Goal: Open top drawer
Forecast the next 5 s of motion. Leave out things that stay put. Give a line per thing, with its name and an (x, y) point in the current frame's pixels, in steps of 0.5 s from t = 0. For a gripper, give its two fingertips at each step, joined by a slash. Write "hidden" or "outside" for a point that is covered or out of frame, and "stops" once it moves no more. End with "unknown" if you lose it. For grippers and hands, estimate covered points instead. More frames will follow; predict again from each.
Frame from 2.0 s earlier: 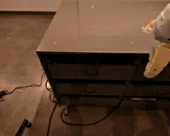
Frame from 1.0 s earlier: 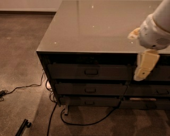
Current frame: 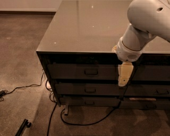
robot gripper: (112, 51)/(121, 85) (110, 53)/(119, 86) (105, 58)/(113, 90) (103, 62)/(107, 91) (99, 63)/(100, 91) (100, 64)/(100, 90) (101, 64)/(100, 89) (99, 64)/(98, 88) (98, 65)/(97, 88) (95, 65)/(95, 88) (93, 66)/(93, 84)

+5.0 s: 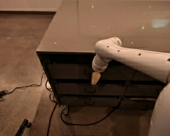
grey drawer: (92, 71) (92, 72) (92, 73) (92, 73) (92, 74) (92, 74) (92, 75) (92, 75) (92, 76) (92, 78) (92, 82)
green snack bag: (88, 58) (88, 59) (88, 60) (88, 61) (88, 62) (88, 63) (88, 63) (88, 64) (89, 65) (89, 67) (89, 73)
robot gripper: (93, 66)/(93, 84) (95, 72)/(95, 79) (95, 73)/(96, 77) (96, 73)/(96, 76) (96, 72)/(96, 75) (95, 69)/(96, 80) (95, 66)/(96, 85) (96, 68)/(98, 88) (100, 74)/(101, 87) (103, 80)/(104, 87) (105, 87)/(106, 94)

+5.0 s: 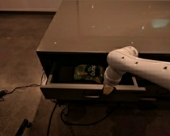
grey drawer: (92, 82) (92, 83) (92, 82) (92, 80) (92, 79) (92, 79) (92, 79) (93, 84) (93, 89) stops
green snack bag: (89, 73) (89, 75) (89, 74) (89, 71) (89, 70) (89, 70) (89, 70) (89, 77) (89, 84) stops
robot gripper: (105, 87)/(106, 94) (105, 86)/(106, 97) (105, 87)/(106, 95) (106, 83)/(106, 98) (106, 78)/(107, 103) (105, 76)/(107, 104) (103, 79)/(107, 104) (105, 88)/(109, 107) (108, 97)/(110, 109) stops

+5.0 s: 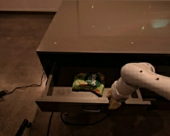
green snack bag: (89, 83) (89, 82) (89, 82) (89, 82) (89, 82) (89, 82) (89, 82) (89, 82) (89, 82) (89, 83) (89, 87)
robot gripper: (107, 97)/(110, 109) (107, 92)/(112, 113) (106, 85)/(115, 119) (105, 80)/(114, 114) (103, 74)/(113, 109) (104, 78)/(109, 100) (106, 85)/(108, 90) (107, 88)/(108, 90) (108, 91)/(108, 93) (107, 95)/(108, 97) (108, 99)/(109, 102)

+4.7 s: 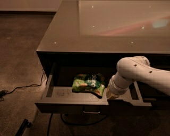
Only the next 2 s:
grey drawer: (93, 90) (93, 93) (93, 94) (93, 95) (93, 96)
green snack bag: (89, 84) (89, 88) (89, 90) (89, 91) (89, 92)
robot gripper: (107, 96)/(108, 98) (108, 101)/(109, 104) (109, 104)/(110, 106) (109, 105)/(110, 108) (110, 106)/(111, 109)

